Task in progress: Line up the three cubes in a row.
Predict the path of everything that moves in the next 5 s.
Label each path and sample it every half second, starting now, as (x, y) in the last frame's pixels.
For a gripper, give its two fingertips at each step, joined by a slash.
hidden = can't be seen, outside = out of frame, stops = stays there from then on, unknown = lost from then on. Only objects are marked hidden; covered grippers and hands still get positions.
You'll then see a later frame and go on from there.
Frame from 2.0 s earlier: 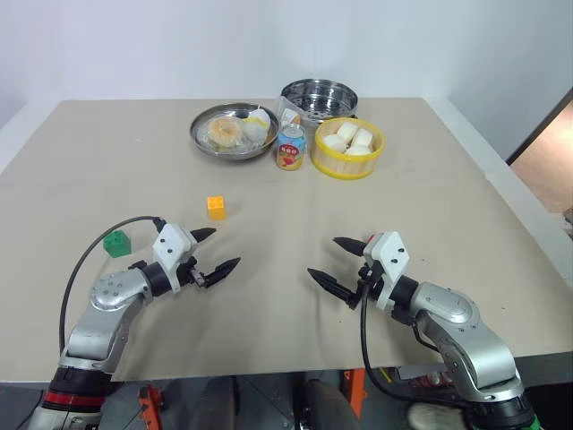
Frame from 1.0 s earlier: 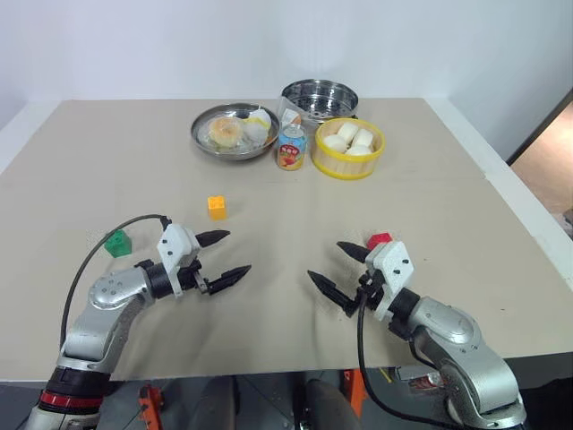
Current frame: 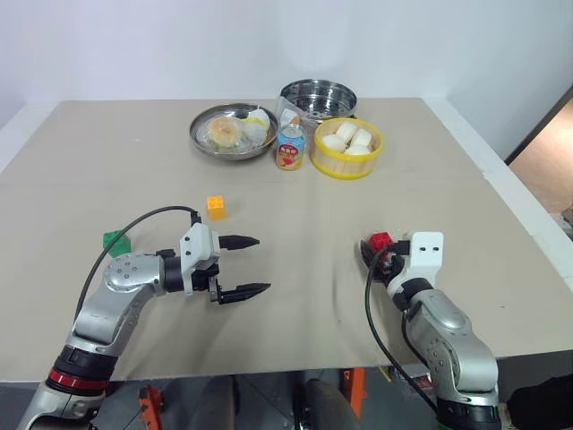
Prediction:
red cube: (381, 245) (350, 224) (298, 230) (285, 243) (284, 245) stops
green cube: (117, 244) (111, 246) (109, 247) (108, 248) (106, 248) (105, 249) hidden (107, 248) (106, 249) (129, 245) (232, 244)
yellow cube: (216, 208) (210, 208) (209, 209) (208, 209) (208, 209) stops
left gripper: (261, 242)/(271, 285) (243, 236)/(260, 273) (224, 245)/(246, 278) (210, 244)/(236, 275) (194, 237)/(224, 264) (178, 229)/(212, 253) (125, 233)/(169, 242) (75, 249)/(124, 242) (95, 254)/(123, 245) (118, 245)/(140, 242) (227, 235)/(237, 253)
right gripper: (397, 241)/(362, 240) (356, 220)/(335, 226) (298, 220)/(288, 239) (282, 222)/(275, 248) (279, 209)/(272, 241) (275, 195)/(269, 234) (265, 199)/(258, 240) (254, 206)/(247, 248) (256, 206)/(249, 249) (261, 205)/(252, 246) (286, 222)/(280, 267)

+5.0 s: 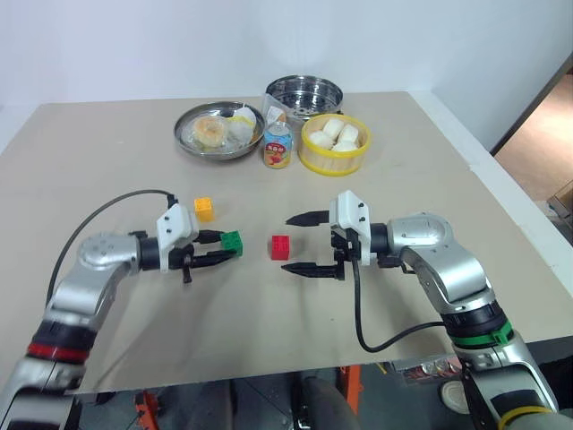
yellow cube: (203, 210) (203, 209) (204, 208) (204, 208) (204, 208) (206, 207) (204, 207) (205, 207) (205, 207) (199, 215) (192, 225)
left gripper: (227, 235)/(237, 253) (231, 233)/(239, 252) (239, 235)/(244, 254) (241, 232)/(242, 265) (202, 197)/(220, 231) (178, 185)/(214, 202) (176, 199)/(220, 198) (187, 202)/(221, 202) (192, 204)/(223, 203) (188, 210)/(212, 215) (184, 218)/(201, 229)
right gripper: (286, 222)/(280, 267) (286, 220)/(279, 264) (285, 218)/(277, 261) (285, 216)/(276, 259) (279, 207)/(269, 247) (279, 204)/(269, 243) (280, 204)/(271, 245) (284, 202)/(274, 241) (291, 191)/(276, 225) stops

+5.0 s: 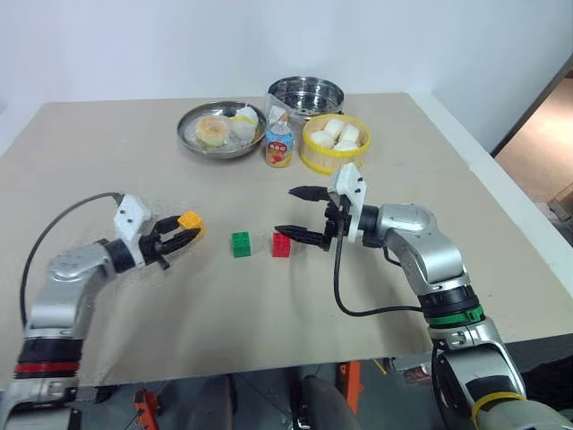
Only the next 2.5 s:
yellow cube: (192, 225) (198, 250) stops
left gripper: (184, 218)/(201, 229) (195, 237)/(204, 257) (195, 238)/(204, 257) (193, 239)/(201, 261) (186, 224)/(192, 262) (179, 175)/(206, 200)
right gripper: (287, 192)/(274, 228) (285, 187)/(271, 225) (288, 194)/(275, 232) (288, 198)/(278, 236) (287, 200)/(277, 239) (302, 169)/(282, 202)

